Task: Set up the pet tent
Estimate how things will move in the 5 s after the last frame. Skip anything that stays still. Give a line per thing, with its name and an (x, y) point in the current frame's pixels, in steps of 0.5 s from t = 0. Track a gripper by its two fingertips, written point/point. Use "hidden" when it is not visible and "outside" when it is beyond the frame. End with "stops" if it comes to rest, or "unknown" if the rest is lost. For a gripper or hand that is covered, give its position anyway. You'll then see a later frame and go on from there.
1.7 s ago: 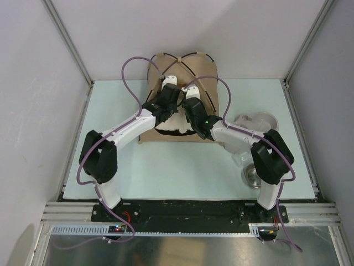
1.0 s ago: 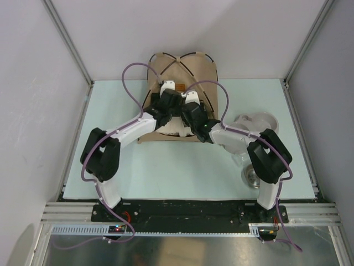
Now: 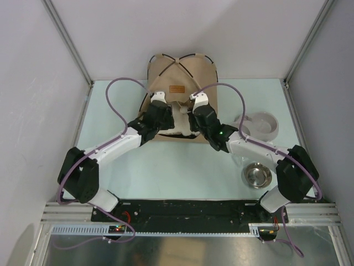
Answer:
clear plastic water bottle: (252, 152) (252, 152) (252, 152) (252, 152) (253, 152) (255, 151) (256, 150) (255, 149) (249, 145) (227, 139) (195, 140)
robot's left gripper: (164, 121)/(173, 120) (162, 121)/(167, 121) (153, 117)/(159, 117) (158, 118)/(170, 118) (152, 111)/(171, 112) (142, 106)/(161, 105) (143, 104)/(162, 103) (158, 105)/(175, 110) (164, 107)/(180, 112) (173, 92)/(188, 96) (185, 106)/(195, 106)
robot's right gripper: (190, 119)/(194, 118) (195, 115)/(199, 114) (202, 116)/(207, 115) (214, 113)/(226, 113) (234, 122)/(247, 128) (244, 140)/(259, 150) (249, 147)/(261, 158) (246, 146)/(257, 156) (242, 143)/(250, 150) (216, 136)/(224, 138) (190, 144)/(195, 139)

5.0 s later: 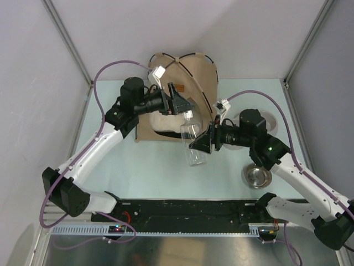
clear plastic water bottle: (192, 140) (192, 142) (190, 142) (185, 131) (181, 106) (180, 88) (181, 78) (185, 79) (192, 76) (227, 76) (251, 99)
robot's left gripper: (185, 106)/(195, 106) (186, 117)/(193, 117) (188, 118)/(191, 118) (180, 109)/(184, 110) (162, 75)/(166, 73) (156, 65)/(158, 60) (157, 65)/(157, 59) (163, 69)/(163, 64) (162, 76)/(165, 62) (161, 78)/(169, 67) (156, 85)/(169, 79)
robot's right gripper: (190, 145)/(195, 139) (189, 147)/(194, 141) (187, 149)/(194, 141) (184, 148)/(196, 137) (193, 112)/(207, 104) (193, 88)/(204, 83) (192, 87)/(198, 81) (198, 85)/(203, 82) (202, 82)/(208, 80) (228, 71)/(238, 74) (250, 96)/(264, 104)

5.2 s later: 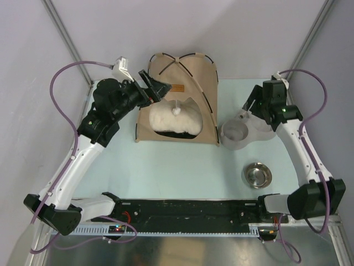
stainless steel bowl: (258, 175) (258, 175) (258, 175) (258, 175) (258, 175) (258, 175) (258, 175) (258, 175) (257, 175) (254, 171) (248, 154)
robot's left gripper: (156, 91)/(170, 85) (152, 100)/(168, 96) (149, 102)/(165, 98) (148, 103)/(165, 99) (148, 104)/(164, 99) (145, 104)/(162, 100) (143, 104)/(160, 101) (138, 105)/(157, 102) (133, 106)/(152, 103) stops
robot's right gripper: (246, 106)/(260, 113) (247, 100)/(261, 106) (246, 100)/(260, 104) (245, 99)/(259, 102) (245, 98)/(259, 102) (243, 92)/(262, 97) (260, 110)/(278, 119) (243, 165)/(254, 171) (241, 168)/(246, 170) (244, 170)/(244, 170) (239, 148)/(239, 148)

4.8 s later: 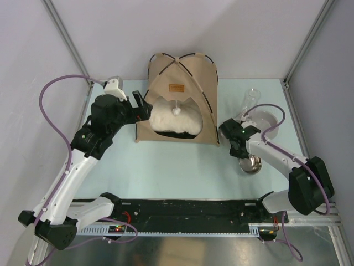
stainless steel bowl: (250, 162) (243, 141) (236, 131) stops
robot's left gripper: (131, 109)/(151, 105) (131, 108)/(150, 105) (130, 108)/(149, 105) (130, 108)/(149, 105) (130, 108)/(149, 105) (130, 110)/(149, 107) (130, 110)/(149, 107) (132, 116)/(150, 111) (131, 123)/(147, 115) (129, 125)/(145, 116) (129, 125)/(145, 116)
robot's right gripper: (240, 156)/(240, 156) (235, 136)/(235, 136) (232, 127)/(232, 127) (229, 131)/(229, 131) (227, 131)/(228, 131) (223, 133)/(228, 132) (225, 129)/(230, 128) (240, 132)/(240, 132) (247, 141)/(247, 141) (245, 138)/(245, 138) (245, 138)/(245, 138)

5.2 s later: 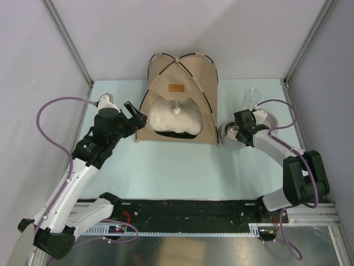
clear plastic water bottle: (251, 103) (251, 103) (251, 103) (251, 103) (251, 102) (254, 99) (259, 94) (263, 89) stops
stainless steel bowl: (235, 130) (235, 130) (235, 130) (235, 130) (235, 129) (237, 125) (239, 119) (241, 114) stops
grey double pet feeder base: (249, 129) (249, 129) (249, 129) (249, 129) (249, 128) (252, 125) (254, 120) (256, 116) stops
robot's left gripper: (129, 125)/(145, 116) (128, 125)/(145, 116) (128, 125)/(144, 116) (128, 125)/(144, 116) (128, 125)/(144, 116) (127, 126)/(143, 116) (126, 129)/(142, 119) (131, 137)/(146, 129) (128, 142)/(144, 137) (106, 150)/(122, 147) (95, 164)/(110, 165)
robot's right gripper: (245, 138)/(245, 138) (244, 138)/(245, 138) (243, 134)/(249, 137) (233, 137)/(242, 141) (226, 145)/(236, 148) (232, 140)/(241, 144) (233, 130)/(241, 134) (228, 123)/(241, 127) (249, 125)/(269, 133) (281, 150)/(303, 159) (303, 168)/(325, 175)

